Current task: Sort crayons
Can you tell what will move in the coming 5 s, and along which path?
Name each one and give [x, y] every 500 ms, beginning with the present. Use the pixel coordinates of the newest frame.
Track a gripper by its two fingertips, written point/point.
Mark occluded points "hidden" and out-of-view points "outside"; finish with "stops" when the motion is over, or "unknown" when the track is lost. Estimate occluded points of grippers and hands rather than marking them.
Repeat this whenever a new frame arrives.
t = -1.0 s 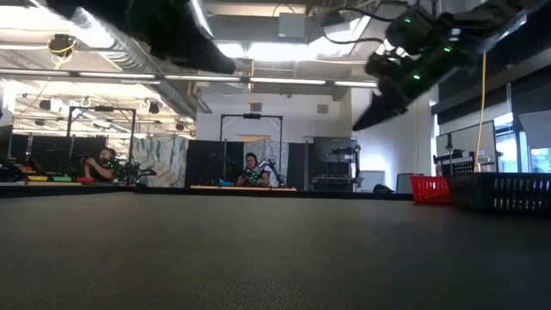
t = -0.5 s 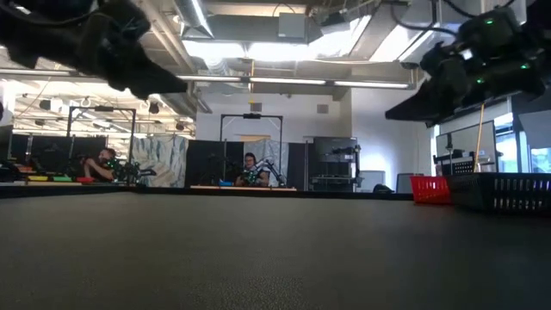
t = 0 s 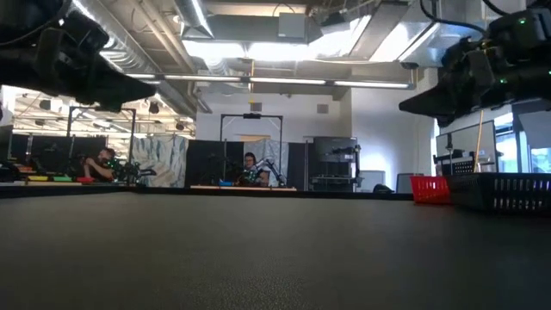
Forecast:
left gripper: [155, 92]/[156, 88] [150, 84]/[150, 80] [145, 76]/[145, 72] stops
right gripper: [400, 108]/[399, 104] [408, 112]/[407, 107] [415, 115]/[414, 111] stops

